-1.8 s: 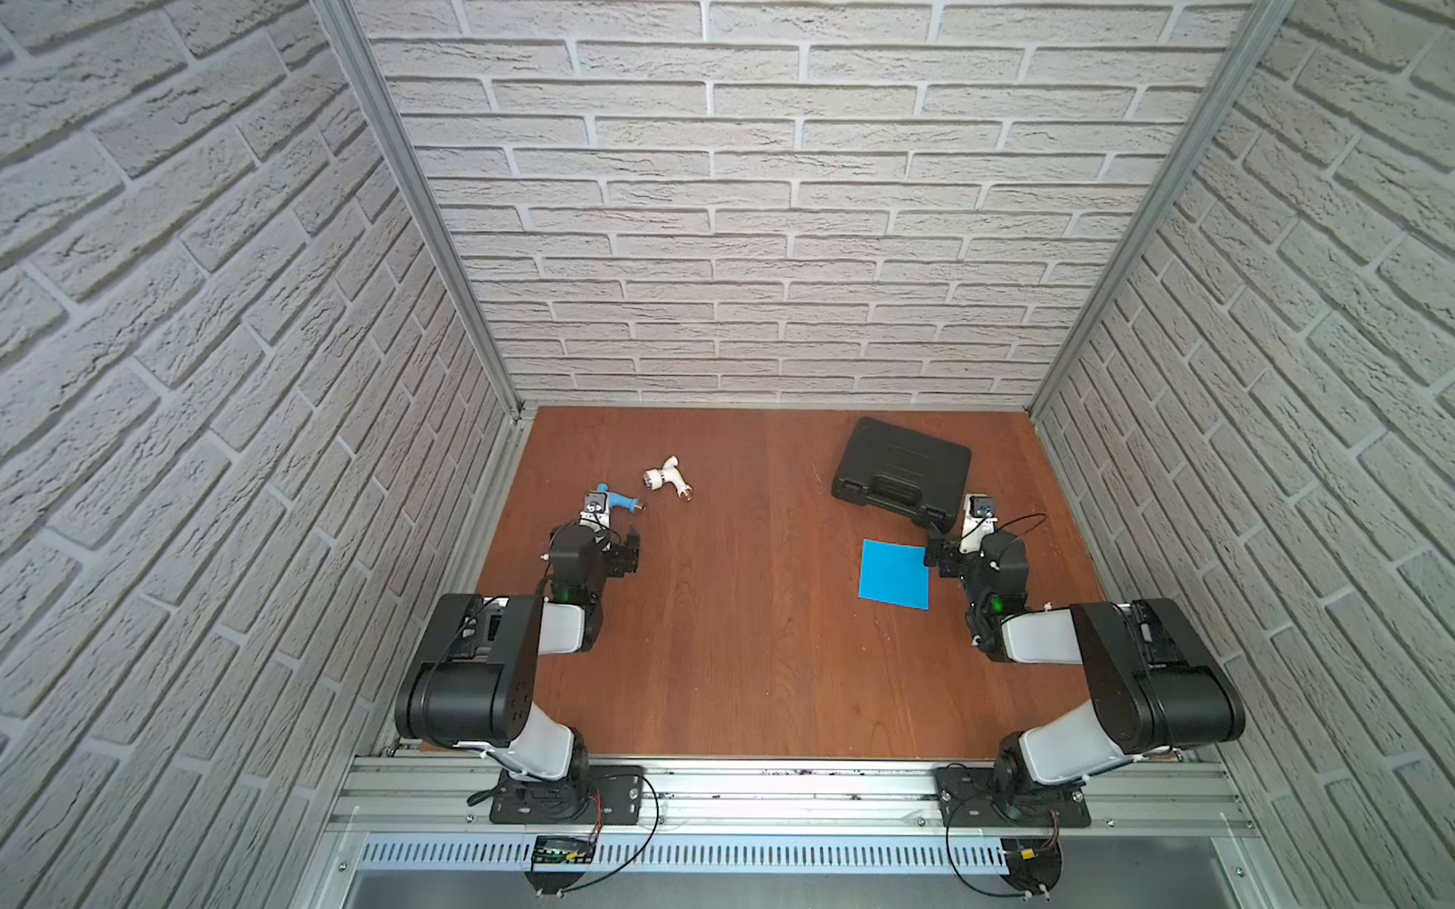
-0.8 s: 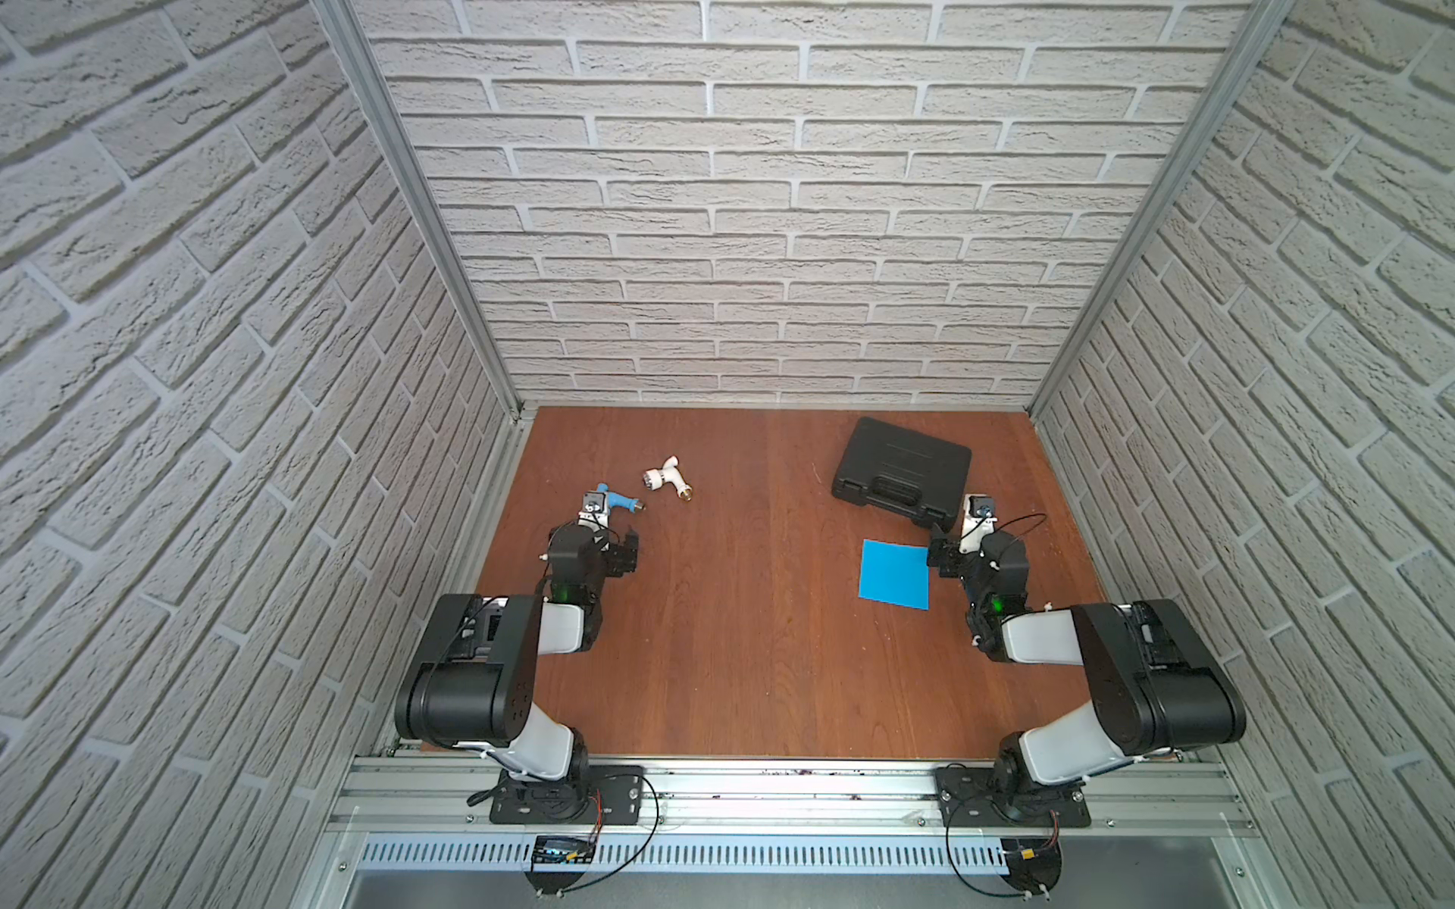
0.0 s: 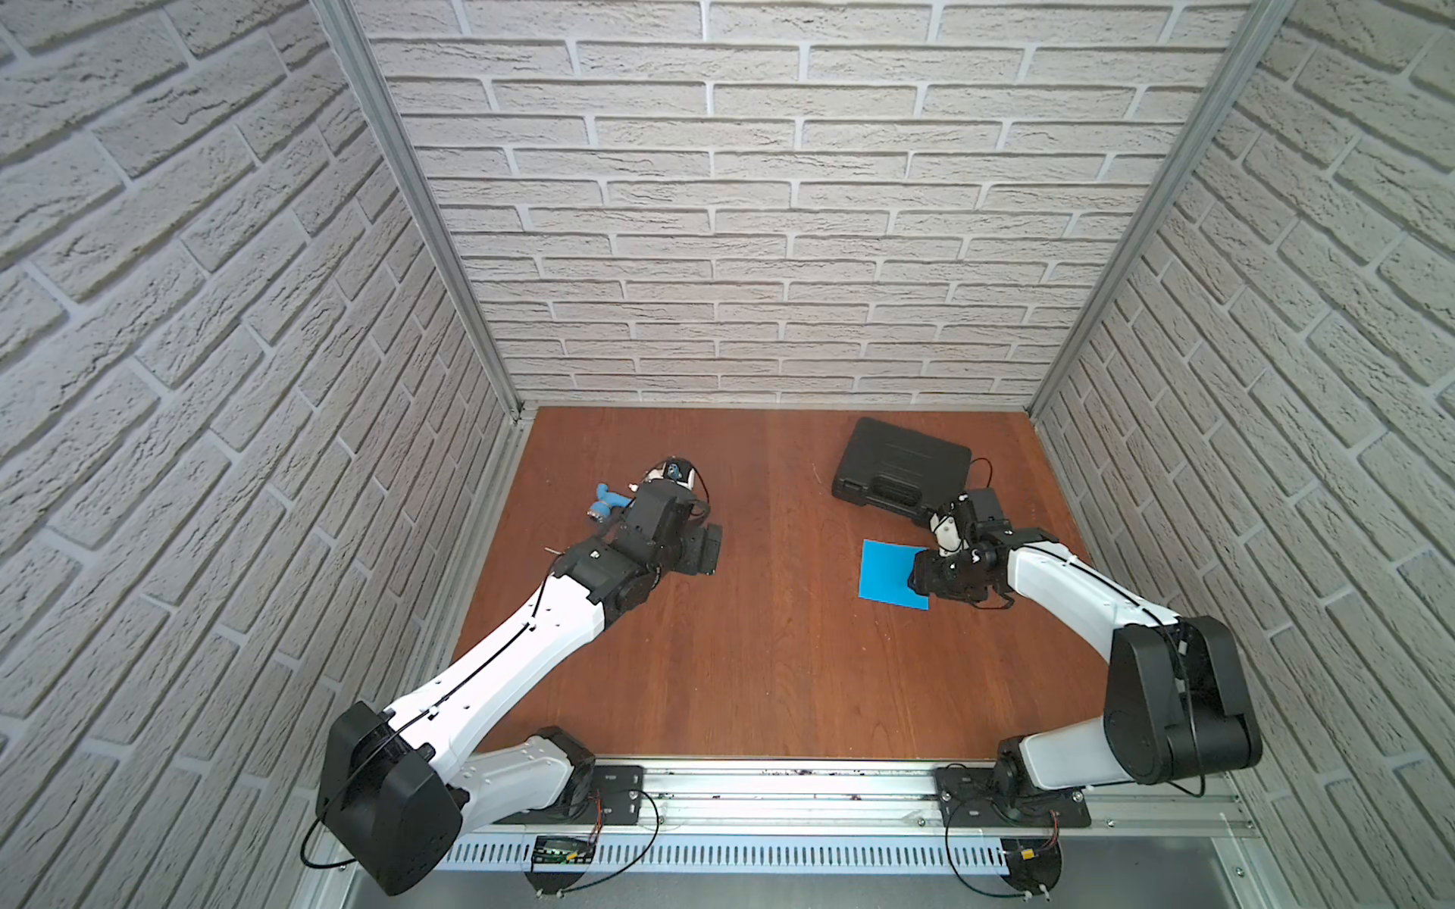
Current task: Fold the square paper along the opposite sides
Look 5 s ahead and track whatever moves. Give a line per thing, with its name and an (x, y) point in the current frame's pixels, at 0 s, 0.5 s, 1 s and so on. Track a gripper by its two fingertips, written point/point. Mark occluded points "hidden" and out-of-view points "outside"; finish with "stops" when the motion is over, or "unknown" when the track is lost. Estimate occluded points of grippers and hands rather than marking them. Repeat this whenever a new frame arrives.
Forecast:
robot's left gripper: (653, 525)/(711, 528) (663, 548)/(720, 551) (669, 544)/(726, 548) (673, 542)/(730, 546) (674, 543)/(731, 548) (674, 543)/(731, 548) (674, 542)/(731, 547) (677, 542)/(734, 548) (720, 546)/(774, 556) (830, 586)/(881, 601) (827, 587)/(829, 587)
robot's right gripper: (909, 583)/(938, 588) (918, 566)/(946, 573) (908, 547)/(934, 554) (907, 543)/(933, 550) (911, 546)/(930, 552) (913, 552)/(929, 556) (919, 558)/(921, 558) (917, 556)/(918, 556) stops

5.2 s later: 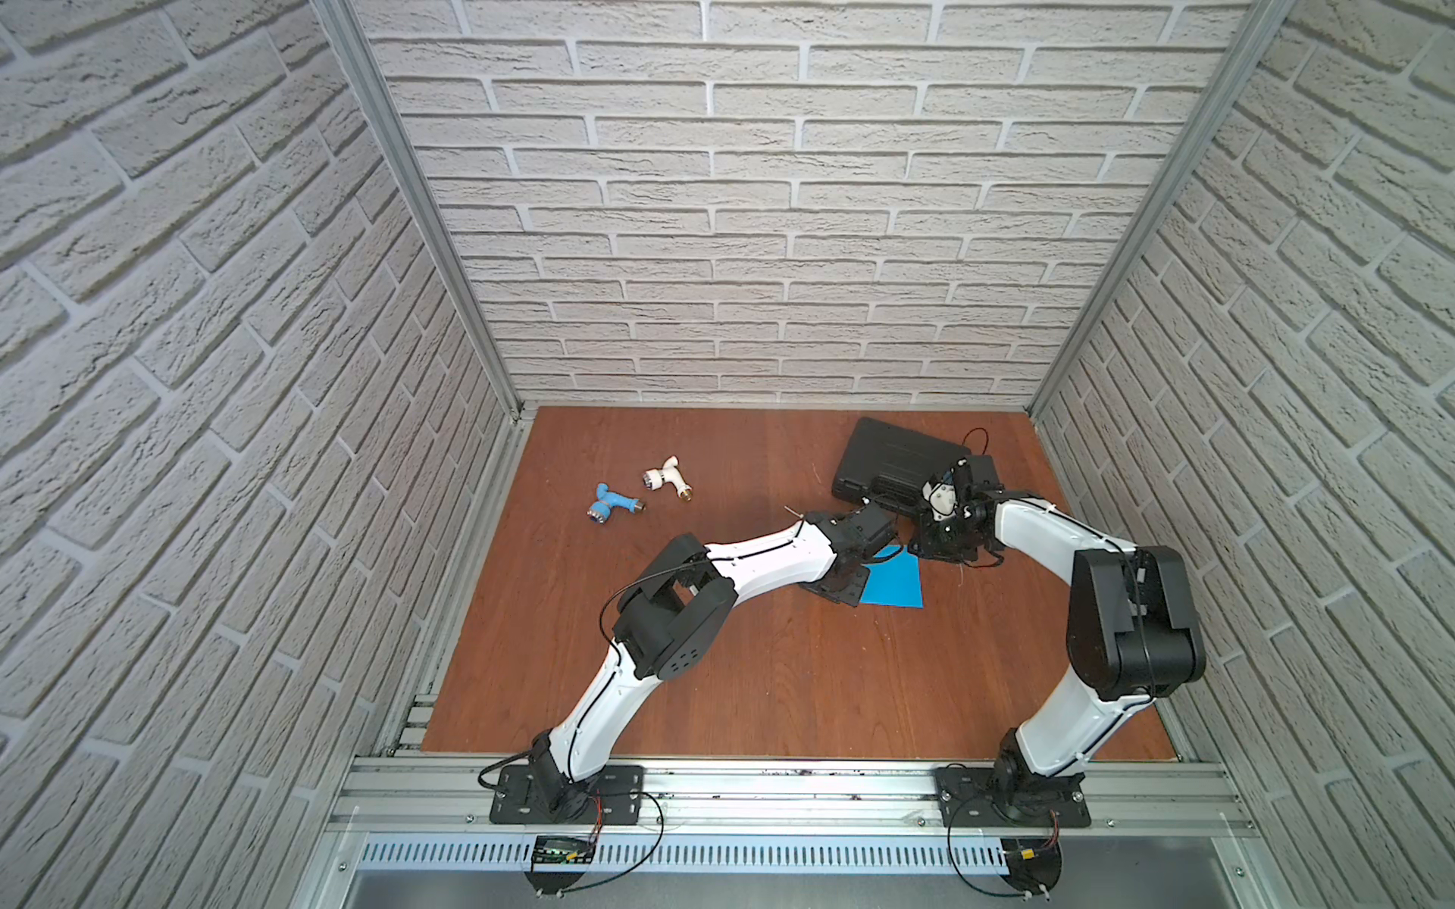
blue square paper: (887, 575) (887, 575) (887, 573) (887, 570) (884, 570) (884, 573) (888, 513) (871, 495) (842, 506) (812, 516) (804, 515)
robot's left gripper: (835, 588)/(836, 588) (865, 580)/(866, 580) (861, 574)/(862, 574) (861, 574)/(862, 574) (860, 574)/(862, 574) (858, 573)/(859, 573) (799, 482)/(854, 501) (768, 492)/(798, 537) (786, 499)/(797, 555) (768, 465)/(781, 515) (783, 468)/(786, 503)
robot's right gripper: (909, 548)/(924, 551) (904, 544)/(922, 547) (902, 547)/(920, 550) (897, 547)/(908, 549) (897, 549)/(907, 551) (911, 549)/(912, 550) (912, 493)/(913, 493) (904, 453)/(904, 453) (865, 487)/(866, 486) (858, 486)/(859, 485) (845, 483)/(846, 482)

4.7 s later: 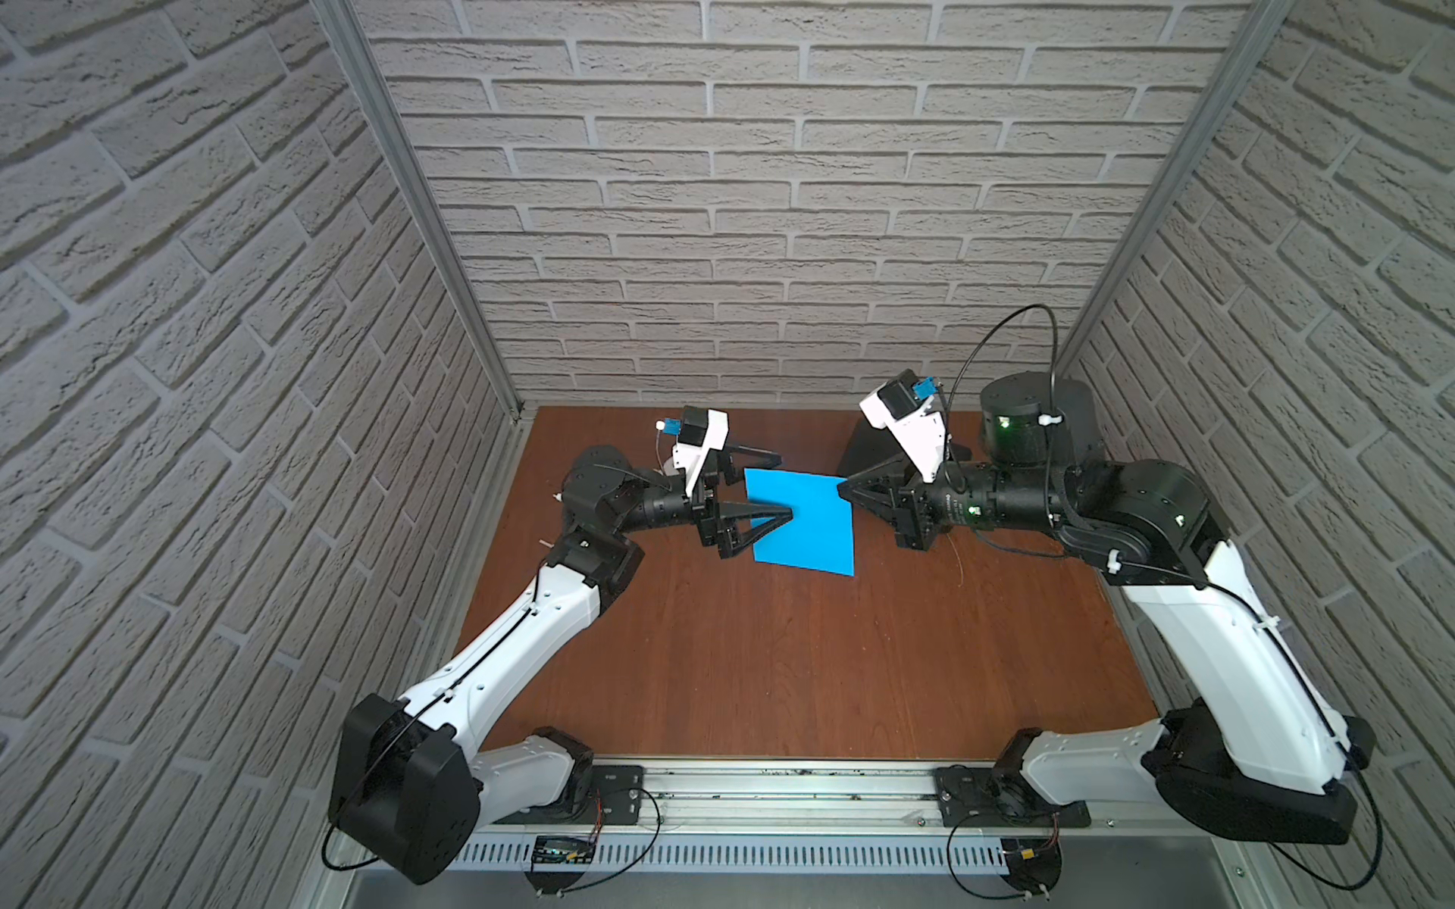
blue square paper: (800, 520) (807, 512) (812, 504) (813, 500) (812, 500) (812, 502) (810, 484) (806, 499) (803, 501) (800, 493) (796, 490)
robot's left gripper: (779, 463)/(787, 507) (778, 473)/(779, 510) (780, 487)/(781, 515) (774, 478)/(777, 498) (773, 478)/(775, 489) (773, 481)/(774, 484) (775, 478)/(775, 479) (765, 492)/(766, 494) (771, 477)/(771, 479) (773, 463)/(773, 464) (773, 462)/(773, 462)
robot's right gripper: (841, 490)/(842, 489) (851, 479)/(851, 478) (856, 470)/(857, 469) (856, 470)/(857, 469) (857, 471)/(857, 470) (856, 471)/(857, 470) (841, 492)/(872, 459) (875, 449)/(906, 428) (844, 489)/(862, 460) (836, 504)/(851, 471) (823, 509)/(837, 477)

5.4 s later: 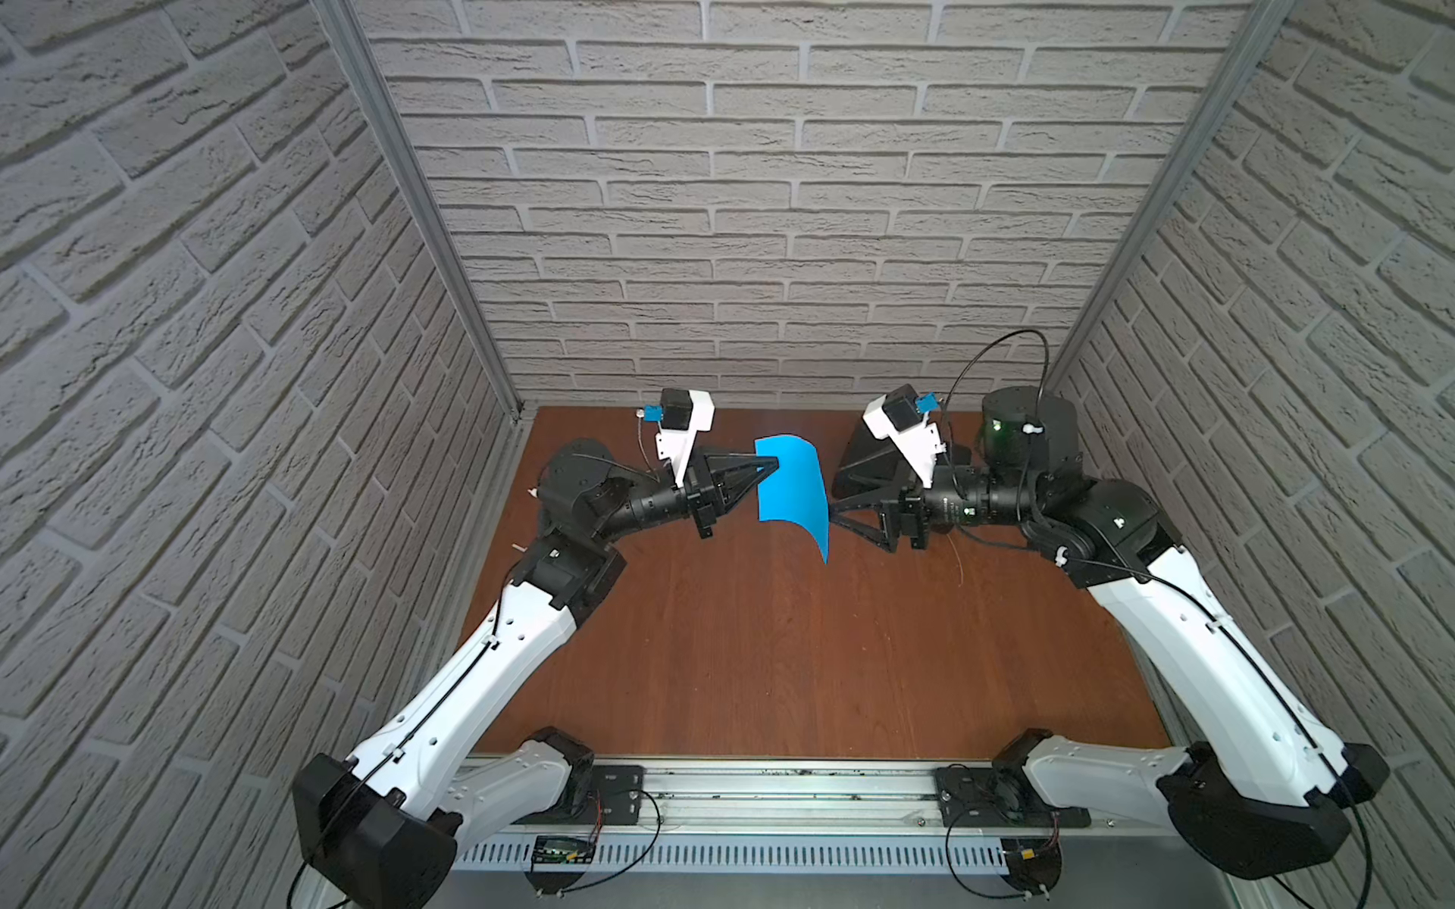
robot's right gripper: (825, 510)/(839, 477) (822, 516)/(835, 481) (805, 516)/(818, 481) (801, 509)/(814, 473) (795, 511)/(807, 477) (796, 508)/(806, 480) (791, 507)/(800, 483) stops

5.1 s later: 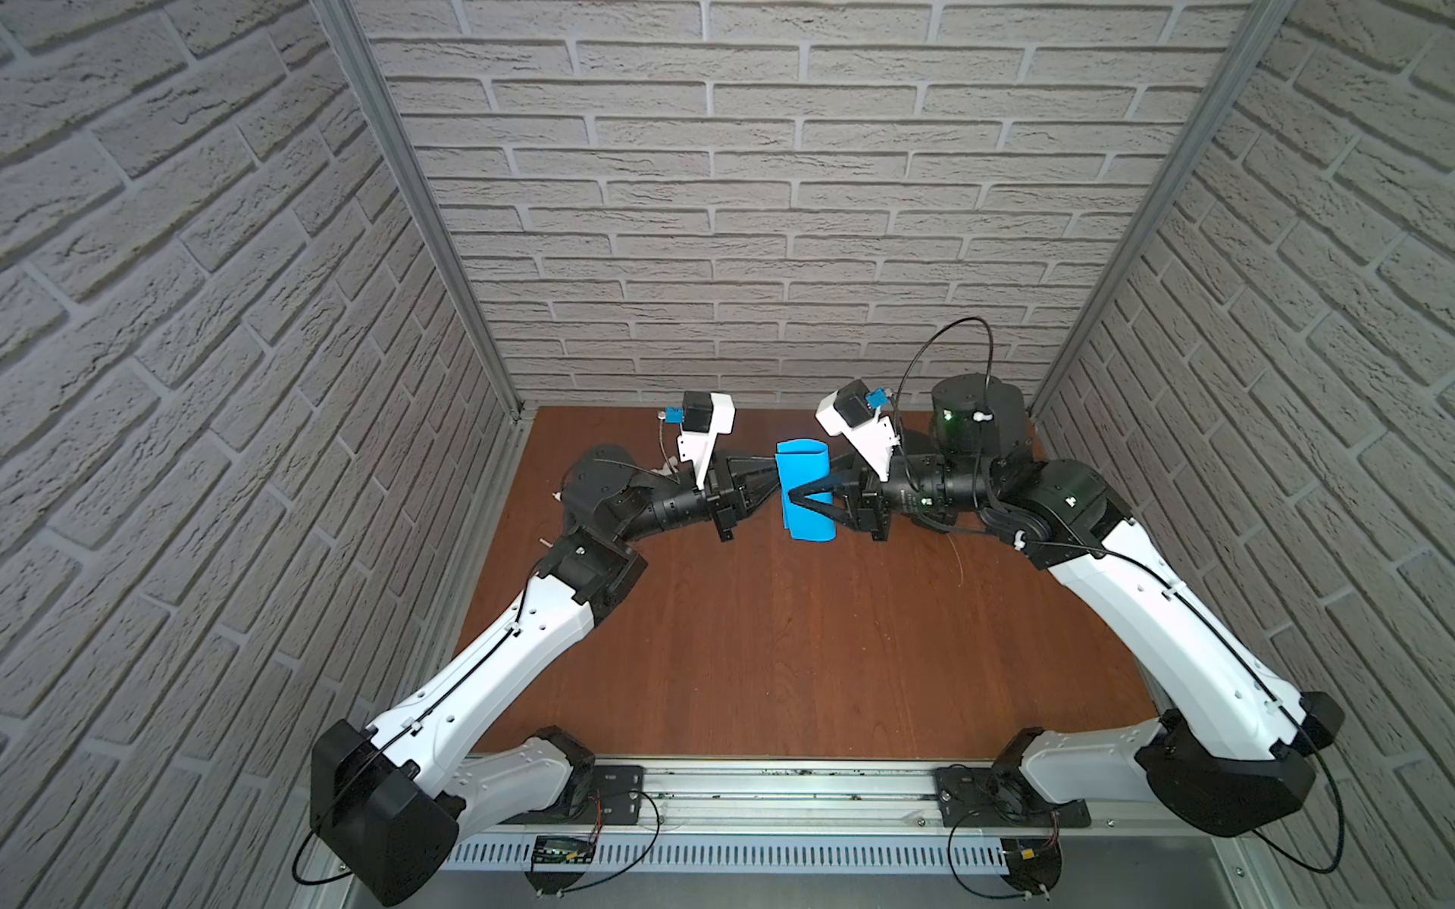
blue square paper: (805, 491) (808, 488) (810, 481) (810, 460) (801, 466) (797, 469) (796, 470) (798, 470) (792, 479) (786, 487) (785, 501)
robot's left gripper: (797, 464)/(797, 465) (779, 442)/(792, 461) (719, 423)/(746, 457) (773, 465)/(787, 512) (800, 473)/(809, 523) (809, 484)/(817, 518) (810, 491)/(815, 506) (809, 494)/(812, 502) (809, 494)/(811, 499) (803, 501)/(806, 507) (786, 533)/(789, 540)
robot's right gripper: (792, 495)/(797, 482) (793, 494)/(798, 482) (798, 489)/(803, 477) (790, 468)/(793, 456) (784, 474)/(787, 463) (784, 472)/(787, 462) (782, 474)/(786, 465) (785, 474)/(788, 465) (783, 479)/(790, 461) (795, 488)/(814, 440) (830, 475)/(845, 414)

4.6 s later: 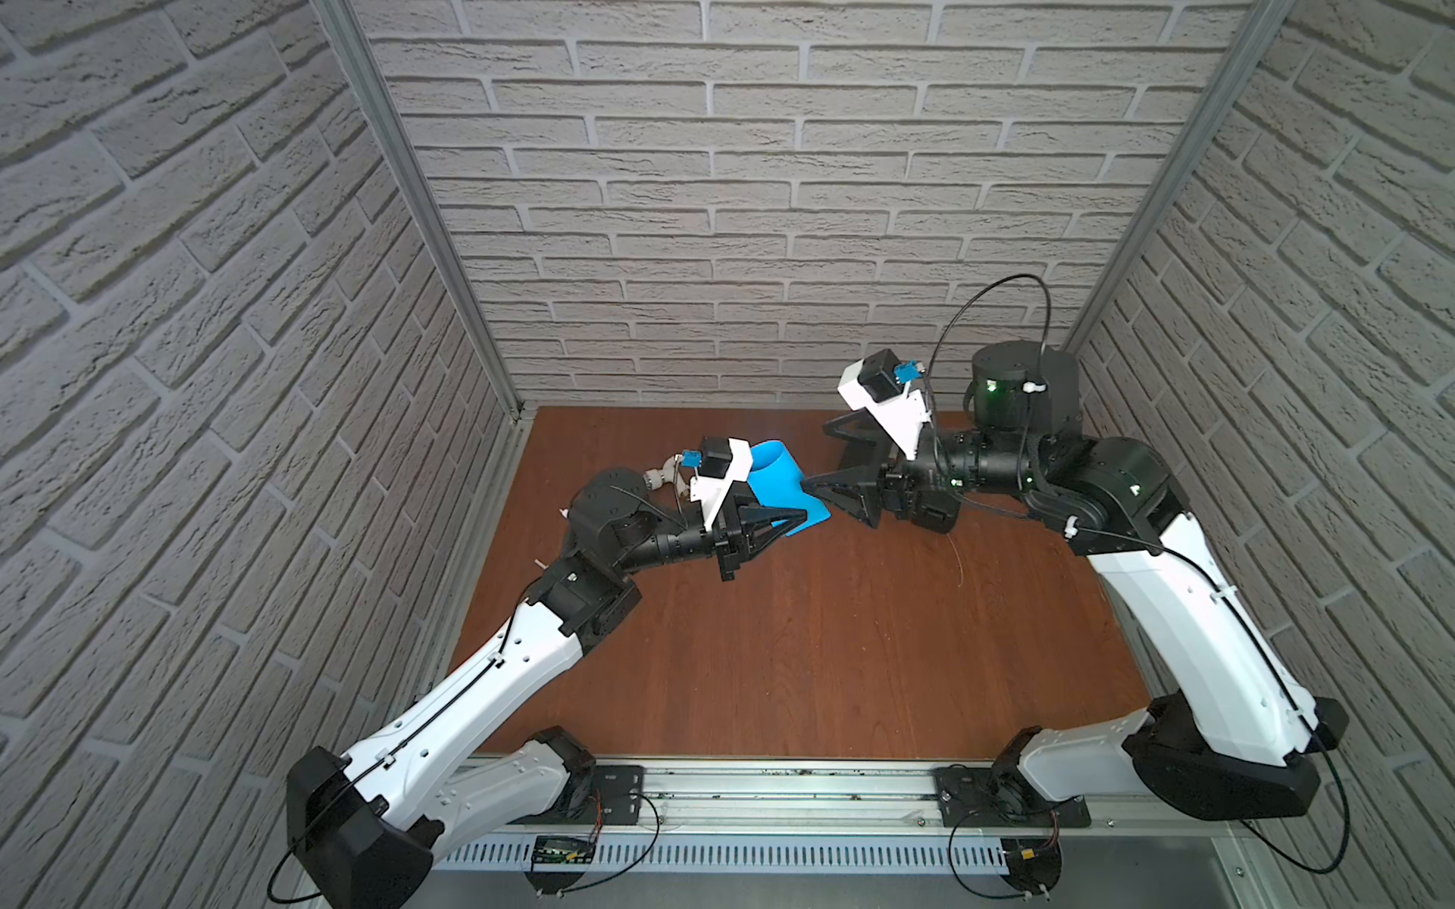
blue square paper: (784, 489) (785, 505) (786, 521) (789, 524) (794, 520) (794, 515) (795, 519) (795, 528) (793, 536) stops
robot's left gripper: (800, 505)/(803, 513) (785, 538)/(788, 544) (793, 552)/(794, 556) (810, 553)/(811, 558) (804, 544)/(805, 549) (802, 540)/(803, 544) (800, 539)/(801, 540) (786, 560)/(787, 561) stops
robot's right gripper: (805, 483)/(825, 431) (822, 487)/(833, 428) (805, 532)/(801, 472) (786, 525)/(781, 493) (785, 517)/(783, 505) (789, 515)/(788, 502) (793, 516)/(792, 496) (836, 511)/(836, 460) (829, 541)/(823, 501) (814, 546)/(810, 514) (813, 545)/(809, 515)

